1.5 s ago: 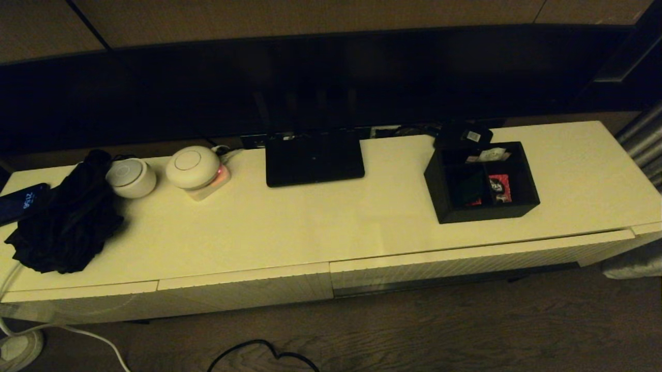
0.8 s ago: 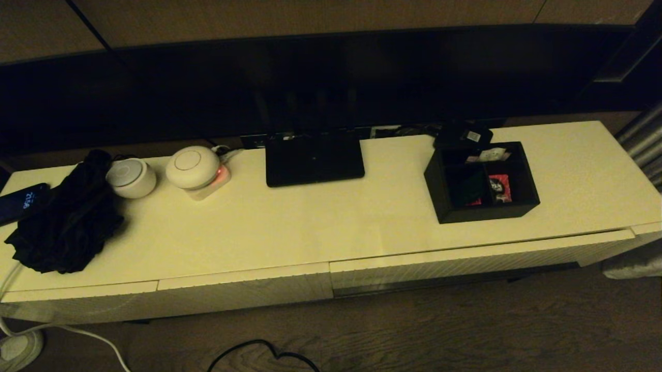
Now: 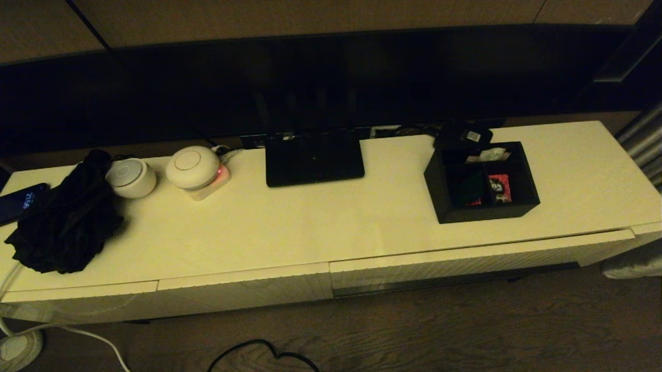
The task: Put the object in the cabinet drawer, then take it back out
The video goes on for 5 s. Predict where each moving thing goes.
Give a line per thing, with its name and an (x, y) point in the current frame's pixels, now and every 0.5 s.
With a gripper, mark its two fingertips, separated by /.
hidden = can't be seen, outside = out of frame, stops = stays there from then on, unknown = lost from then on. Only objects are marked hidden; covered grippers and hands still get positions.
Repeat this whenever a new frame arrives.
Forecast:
robot's right gripper: outside outside outside (620, 283)/(621, 282) (564, 350)/(564, 349) (507, 348)/(507, 347) (484, 338)/(484, 336) (483, 340)/(483, 339) (478, 339)/(478, 338) (485, 356)/(477, 323) (485, 357)/(472, 310)

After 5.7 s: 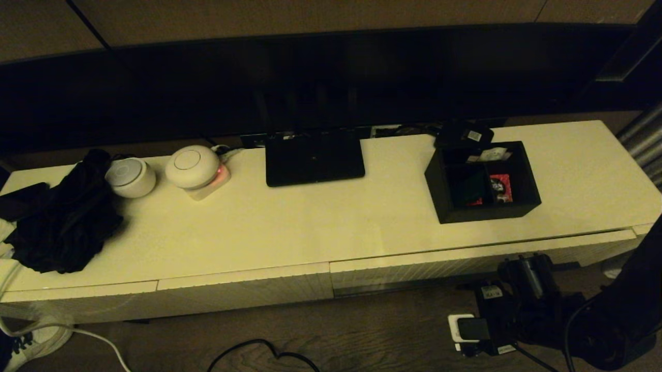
white cabinet drawer: (476, 254) (476, 254) (476, 254) (476, 254) (476, 254) (476, 254) (476, 254) (476, 254) (476, 255) (477, 259) (479, 268)
robot's right gripper: (468, 338)/(458, 289) (463, 332)/(453, 283) (461, 330)/(452, 282) (462, 332)/(453, 283) (471, 345)/(460, 294) (474, 351)/(463, 299) (466, 334)/(458, 283) (462, 330)/(454, 281) (463, 334)/(454, 285) (468, 347)/(457, 296) (478, 366)/(465, 312)

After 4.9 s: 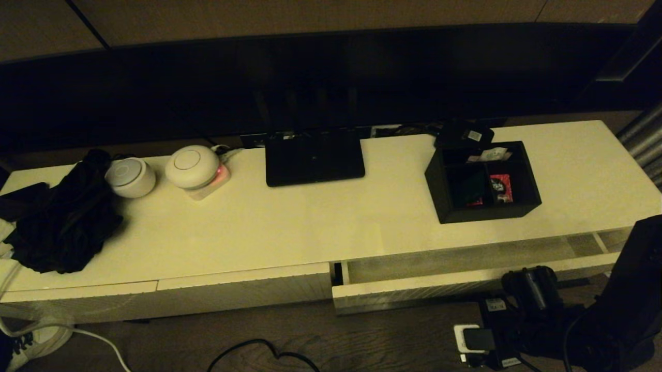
white cabinet drawer: (479, 267) (481, 274) (483, 281) (483, 281) (483, 281) (483, 281) (484, 283) (485, 286) (486, 289) (487, 292) (488, 299)
robot's right gripper: (475, 361)/(463, 308) outside/(476, 323) outside/(499, 335) outside outside (542, 316)/(543, 316) (499, 293)/(500, 293) (490, 285)/(491, 285) (490, 300)/(491, 300) (496, 316)/(497, 316) (499, 335)/(500, 334)

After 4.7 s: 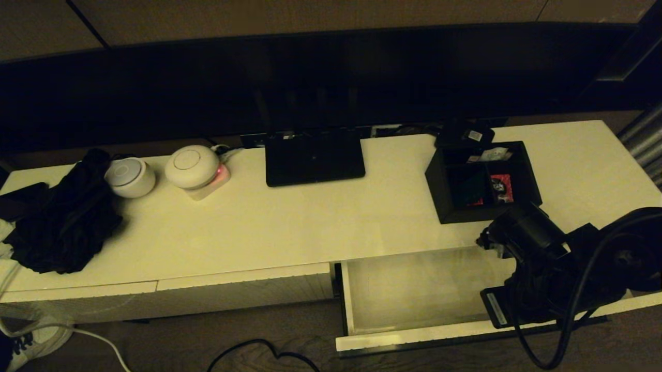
white cabinet drawer: (487, 295) (489, 303) (493, 315) stops
robot's right gripper: (497, 322)/(498, 322) (501, 348)/(503, 348) outside outside (526, 354)/(528, 353) (565, 302)/(566, 302) (552, 255)/(553, 255) (514, 213)/(515, 213) (494, 200)/(531, 200) (484, 193)/(535, 200) (475, 188)/(530, 198)

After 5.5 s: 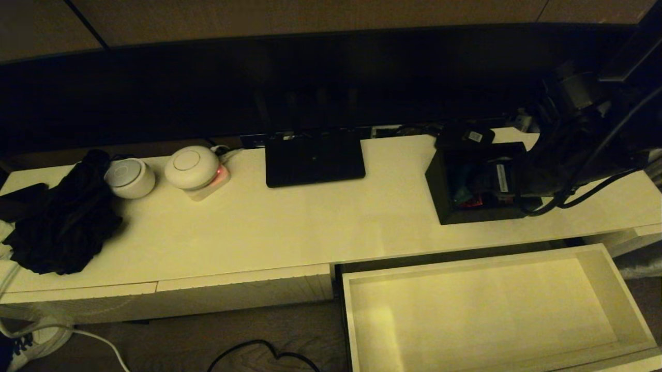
black compartment organizer box: (482, 183) (482, 183) (482, 183) (486, 185) (494, 178) (505, 180) (527, 227) (549, 275) (551, 305) (528, 315) (511, 315)
robot's right gripper: (468, 192)/(522, 194) (466, 198)/(519, 194) (475, 196)/(505, 194) (489, 196)/(490, 196) (492, 191)/(494, 191) (505, 181)/(507, 181) (535, 215)/(537, 215) (560, 287)/(562, 286) (560, 321)/(562, 321) (536, 329)/(538, 329) (520, 326)/(522, 326)

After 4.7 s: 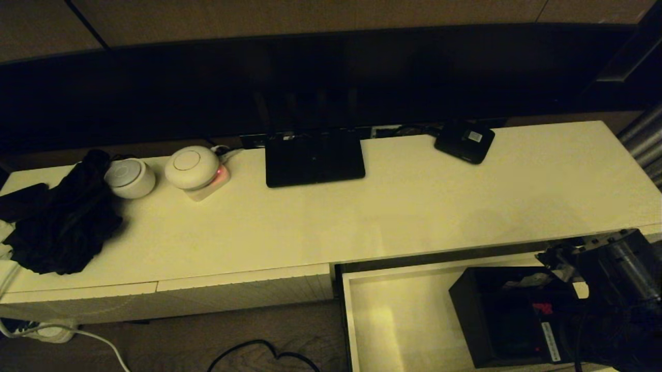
black compartment organizer box: (519, 316) (508, 315) (508, 322) (502, 316) (499, 315) stops
robot's right gripper: (528, 329)/(530, 328) (517, 324)/(519, 324) (516, 333)/(518, 333) (510, 328)/(512, 327) (504, 325)/(506, 325) (501, 326)/(502, 325) (487, 323)/(519, 320) (495, 310)/(543, 305) (525, 315)/(566, 311) (557, 348)/(558, 347) outside

